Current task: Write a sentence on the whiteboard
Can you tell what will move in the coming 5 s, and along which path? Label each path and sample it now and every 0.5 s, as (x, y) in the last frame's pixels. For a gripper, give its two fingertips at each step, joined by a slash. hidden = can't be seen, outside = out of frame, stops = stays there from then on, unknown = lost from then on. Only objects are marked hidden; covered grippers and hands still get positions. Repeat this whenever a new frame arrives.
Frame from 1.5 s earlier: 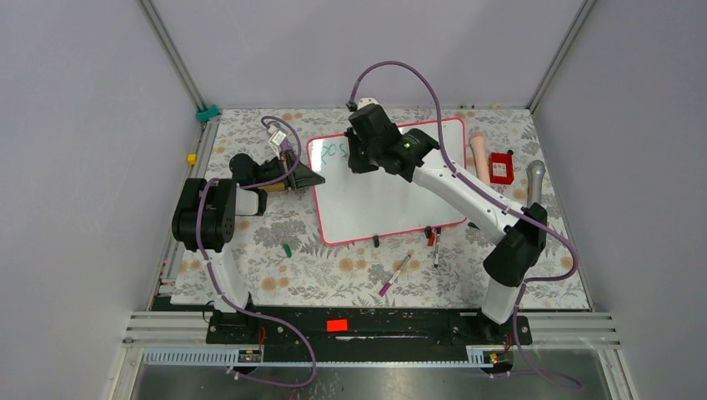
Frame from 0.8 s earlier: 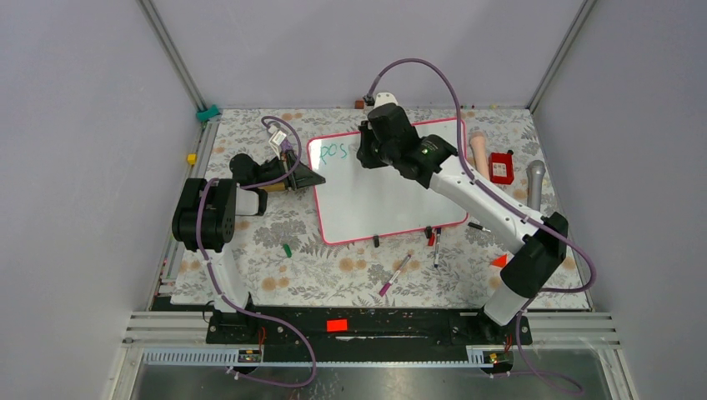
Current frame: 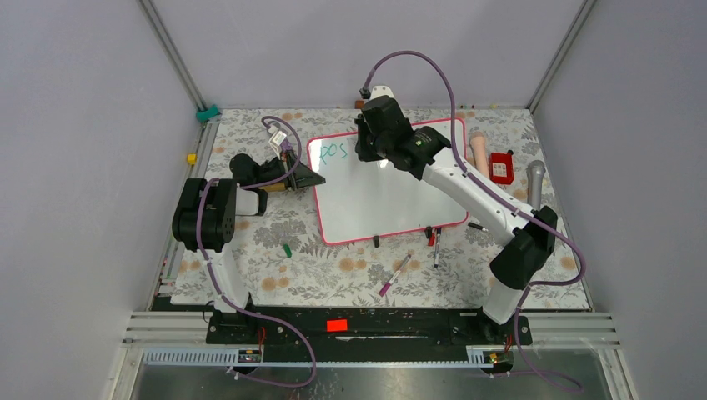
white marker with green ink: hidden hidden hidden hidden hidden hidden (365, 165) (383, 160) (403, 166) (415, 190) (425, 204)
robot's left gripper: (326, 179)/(326, 179) (326, 179)/(326, 179) (326, 179)/(326, 179) (326, 179)/(326, 179) (326, 179)/(326, 179) (326, 179)/(326, 179) (326, 179)/(326, 180) (321, 175)/(320, 183) (300, 176)/(302, 183) (269, 187)/(289, 190) (258, 225)/(282, 213)
robot's right gripper: (359, 148)/(361, 148) (359, 149)/(361, 149) (365, 152)/(367, 152) (362, 156)/(364, 156) (360, 154)/(362, 153) (360, 157)/(362, 157) (363, 164)/(365, 164) (377, 151)/(379, 151) (408, 166)/(410, 166) (415, 188)/(417, 188) (427, 204)/(429, 204)

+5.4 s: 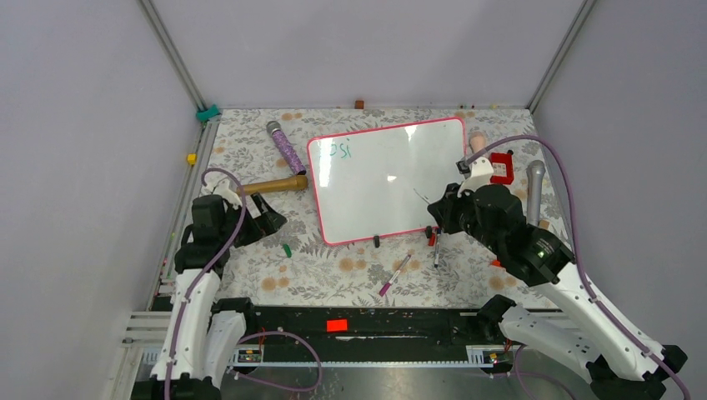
white marker with green ink: (430, 204) (436, 204) (438, 214) (437, 220) (428, 219) (421, 210) (426, 200) (420, 189) (390, 179) (373, 165) (370, 159)
robot's left gripper: (259, 230)/(284, 219) (252, 232)/(279, 222) (262, 237)/(290, 230) (270, 242)/(300, 239) (290, 241)/(318, 238) (286, 219)/(317, 219) (291, 202)/(319, 202) (295, 220)/(318, 220) (298, 206)/(317, 203) (313, 194)/(321, 194) (322, 186)/(325, 187)
robot's right gripper: (431, 206)/(433, 205) (437, 206)/(439, 205) (440, 217)/(442, 217) (438, 222)/(440, 221) (432, 217)/(434, 217) (419, 212)/(421, 211) (426, 195)/(428, 195) (424, 191)/(426, 191) (387, 182)/(389, 182) (371, 164)/(373, 164) (369, 158)/(371, 158)

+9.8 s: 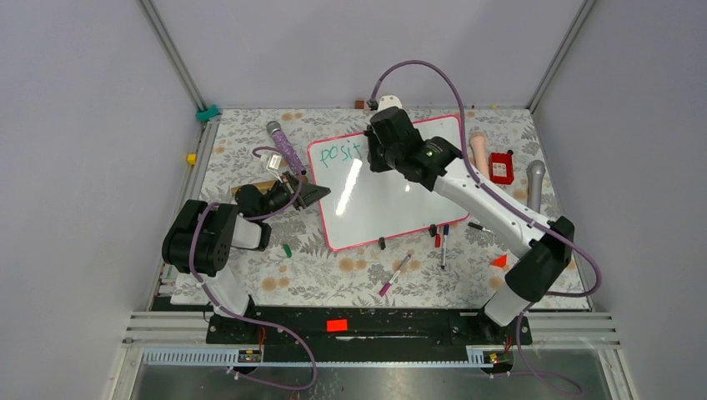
white marker with green ink: (370, 156) (377, 151) (376, 149) (376, 150) (376, 150) (377, 150) (379, 152) (379, 155) (379, 159) (381, 164) (386, 164)
robot's right gripper: (371, 157)/(373, 157) (377, 150)/(379, 150) (376, 146)/(378, 145) (375, 150)/(377, 149) (376, 150)/(378, 149) (377, 150)/(378, 149) (380, 151)/(382, 150) (378, 155)/(380, 154) (378, 158)/(380, 157) (382, 168)/(384, 167) (382, 156)/(384, 155)

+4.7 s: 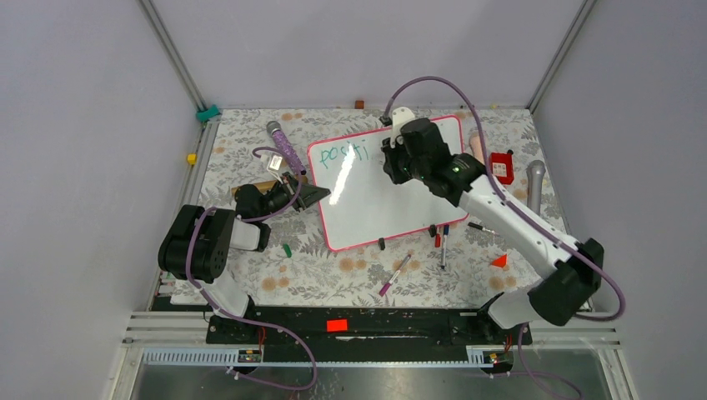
white marker with green ink: (387, 167) (386, 162) (384, 158) (384, 154) (387, 162) (388, 160) (387, 153) (395, 147) stops
robot's right gripper: (385, 167)/(387, 166) (381, 159)/(383, 158) (384, 155)/(386, 154) (383, 153)/(385, 152) (387, 162)/(389, 161) (388, 161)/(390, 160) (387, 152)/(389, 151) (395, 146)/(397, 145) stops

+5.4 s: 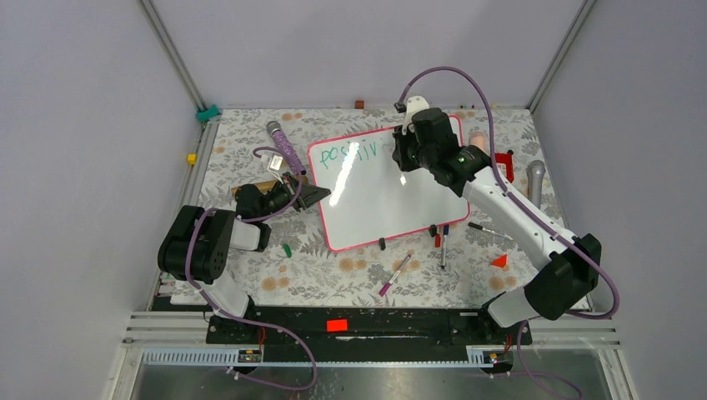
white marker with green ink: (397, 156) (397, 158) (398, 162) (395, 157) (396, 159) (401, 163) (415, 159) (419, 164) (416, 148) (411, 114) (417, 133)
robot's right gripper: (396, 155)/(398, 154) (397, 163)/(399, 162) (398, 162)/(400, 161) (394, 156)/(396, 155) (395, 158)/(397, 158) (399, 164)/(401, 164) (416, 162)/(418, 161) (421, 168)/(423, 167) (416, 154)/(418, 154) (405, 110)/(407, 109) (417, 135)/(419, 134)

